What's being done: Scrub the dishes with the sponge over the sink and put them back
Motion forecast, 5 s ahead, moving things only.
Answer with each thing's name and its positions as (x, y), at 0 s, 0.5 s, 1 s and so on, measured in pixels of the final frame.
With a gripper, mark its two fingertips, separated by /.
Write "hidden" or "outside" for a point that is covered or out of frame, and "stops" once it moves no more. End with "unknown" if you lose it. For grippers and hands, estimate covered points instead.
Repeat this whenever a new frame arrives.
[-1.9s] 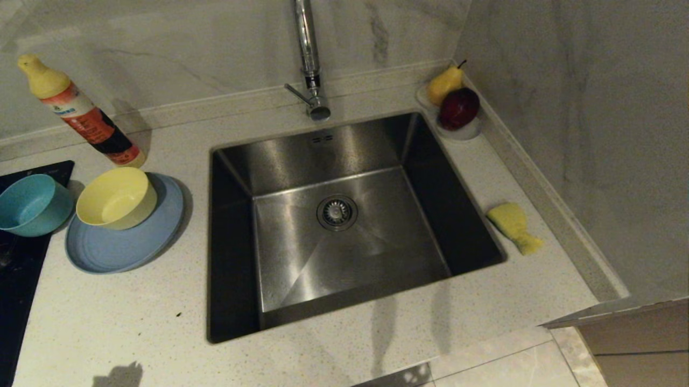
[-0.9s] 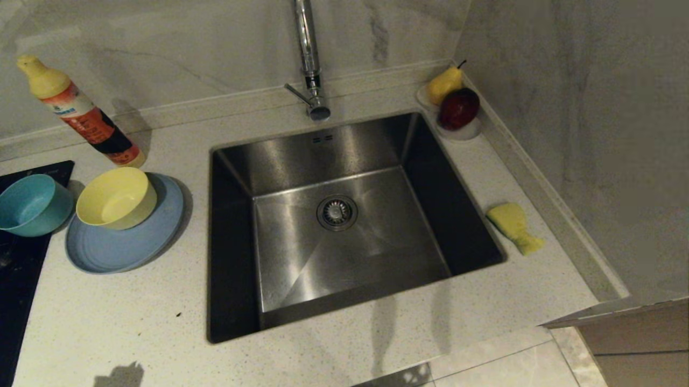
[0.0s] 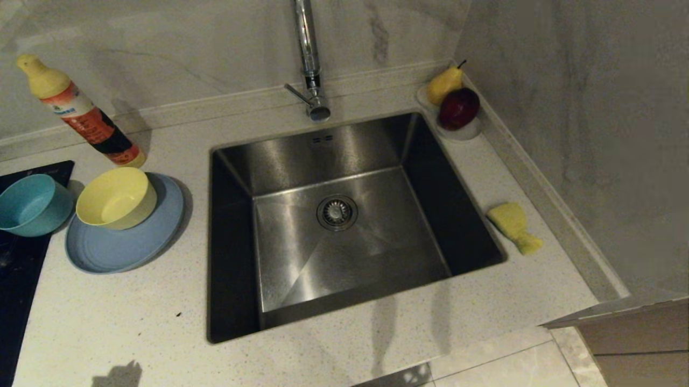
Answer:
robot's left gripper: outside outside outside (18, 123)/(20, 122) (42, 143)/(84, 129) (24, 153)/(85, 127) (41, 161)/(101, 132) (59, 153)/(116, 125) (68, 155)/(122, 127) (80, 152)/(131, 126) (83, 142)/(133, 117)

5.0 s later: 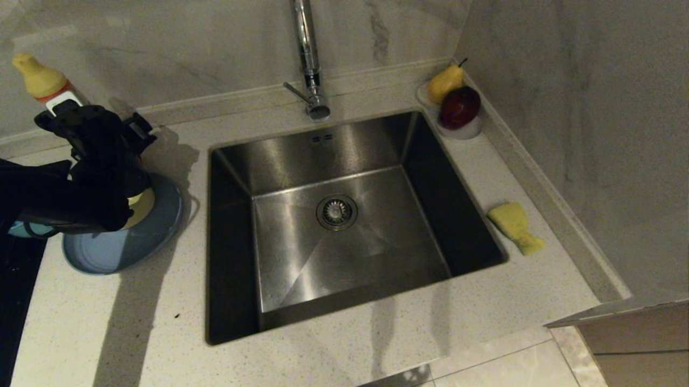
yellow and orange dish soap bottle: (85, 116) (85, 114) (91, 110) (95, 107) (79, 83) (51, 42) (33, 14) (35, 9) (37, 5) (73, 2) (149, 2)
robot's left gripper: (83, 142)/(133, 117) (85, 136)/(135, 111) (92, 132)/(131, 112) (101, 129)/(124, 117) (90, 116)/(114, 103) (48, 66)/(77, 52) outside outside outside outside outside

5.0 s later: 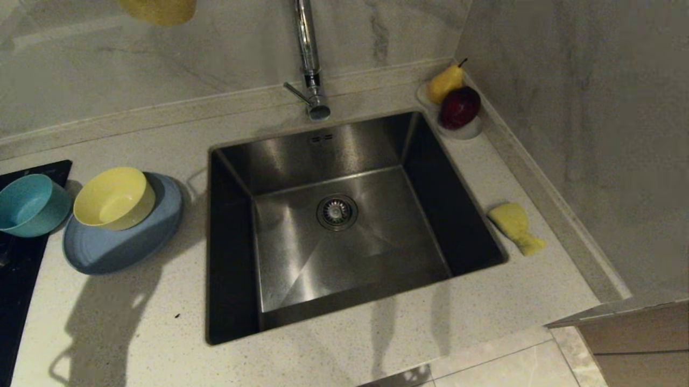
yellow and orange dish soap bottle: (149, 2) (231, 4) (331, 31) (448, 80) (546, 129) (519, 170) (492, 211) (473, 242) (463, 246) (456, 242) (453, 244)
robot's left gripper: outside outside outside (438, 40)/(468, 91) (455, 119)/(473, 160) (463, 163)/(476, 200) (461, 197)/(468, 230) (452, 226)/(453, 258) (440, 225)/(439, 256) (432, 216)/(430, 245) (426, 217)/(426, 244)

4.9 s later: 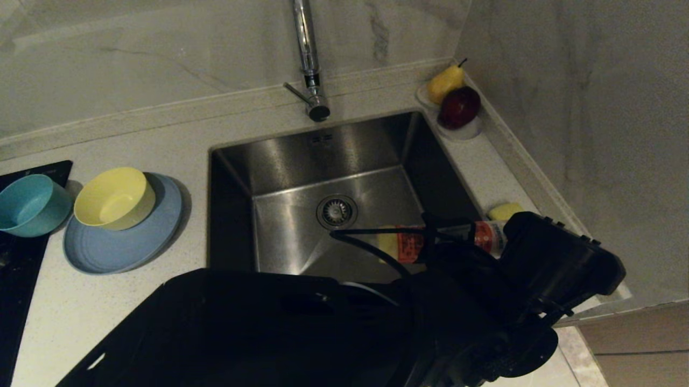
yellow and orange dish soap bottle: (453, 242) (453, 248) (453, 253) (453, 254) (453, 256) (452, 257) (453, 258) (449, 248) (440, 238) (439, 230) (441, 223)
robot's left gripper: (427, 216)/(426, 244) (425, 222)/(424, 248) (426, 229)/(424, 255) (426, 231)/(424, 256) (422, 230)/(419, 256) (424, 233)/(421, 257) (424, 234)/(420, 259) (422, 225)/(418, 250) (410, 212)/(408, 238) (409, 208)/(407, 233) (422, 185)/(415, 212)

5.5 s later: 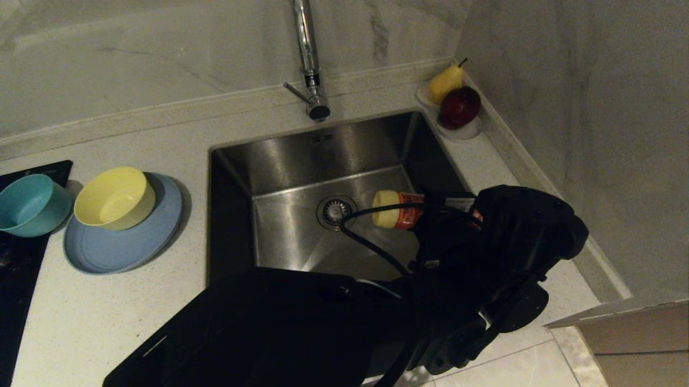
yellow and orange dish soap bottle: (444, 216) (445, 222) (445, 226) (440, 222) (436, 218) (433, 218) (435, 224) (442, 187) (444, 83) (361, 5) hidden
robot's left gripper: (423, 187)/(415, 214) (426, 197)/(417, 222) (427, 203)/(418, 228) (422, 191)/(416, 217) (411, 186)/(408, 211) (413, 193)/(408, 218) (414, 200)/(408, 224) (407, 172)/(410, 196) (386, 86)/(407, 113) outside outside

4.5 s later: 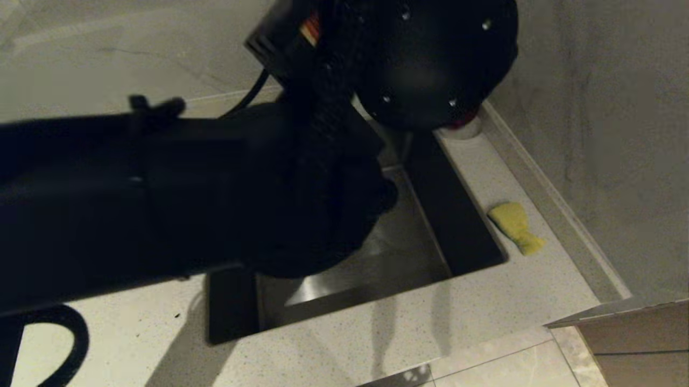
yellow and orange dish soap bottle: (361, 5) hidden hidden hidden hidden hidden hidden hidden (2, 104) (7, 103) (27, 82)
robot's left gripper: outside outside outside outside outside outside outside outside outside outside/(3, 84) (21, 94)/(53, 84)

